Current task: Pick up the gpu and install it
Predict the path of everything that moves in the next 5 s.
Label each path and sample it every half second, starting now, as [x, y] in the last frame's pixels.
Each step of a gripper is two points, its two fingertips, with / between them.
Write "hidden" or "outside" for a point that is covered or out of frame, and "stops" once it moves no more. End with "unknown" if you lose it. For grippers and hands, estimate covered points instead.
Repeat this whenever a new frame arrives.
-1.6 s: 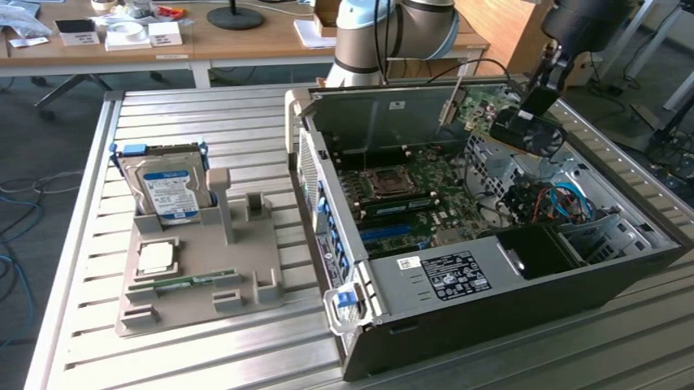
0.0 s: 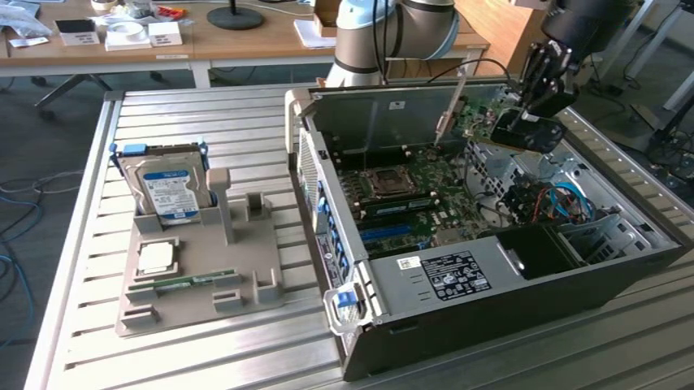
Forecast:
green graphics card: [503, 121] [502, 121] [501, 121] [501, 122] [501, 122] [500, 121] [499, 120] [496, 122] [491, 125] [484, 127] [480, 129]
gripper: [515, 120]/[518, 127] [515, 120]/[518, 128] [514, 121]/[519, 128] [514, 121]/[519, 129] [514, 121]/[520, 129] [513, 119]/[519, 127] [513, 118]/[518, 126] [510, 120]/[515, 128] [504, 122]/[509, 130] [496, 123]/[501, 131] [490, 124]/[495, 133]

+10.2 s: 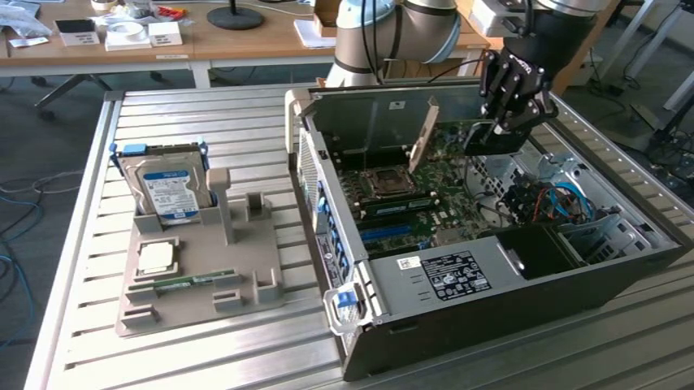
green graphics card: [471, 136] [467, 141] [464, 146] [459, 150] [455, 154] [451, 158] [447, 163] [443, 166] [440, 168] [438, 169] [433, 171]
gripper: [483, 131]/[488, 140] [480, 136]/[485, 144] [476, 140]/[481, 148] [472, 145]/[477, 153] [468, 149]/[473, 157] [463, 153]/[468, 162] [458, 157]/[462, 165] [454, 160]/[458, 169] [454, 160]/[458, 169] [451, 161]/[455, 170] [446, 162]/[451, 171]

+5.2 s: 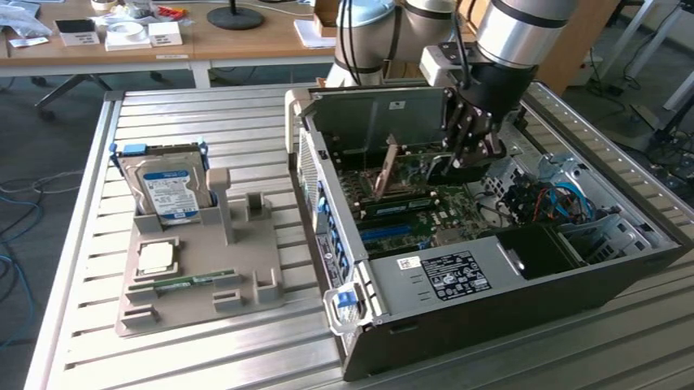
green graphics card: [432, 171] [429, 173] [428, 173] [428, 173] [427, 178] [426, 182] [424, 186] [421, 189] [419, 191] [416, 194] [413, 197]
gripper: [445, 163]/[449, 171] [443, 164]/[447, 173] [443, 165]/[447, 173] [442, 166]/[446, 174] [441, 169]/[445, 177] [440, 173]/[444, 182] [437, 177]/[441, 186] [434, 181]/[438, 189] [434, 182]/[438, 190] [429, 183]/[433, 192] [426, 187]/[429, 196]

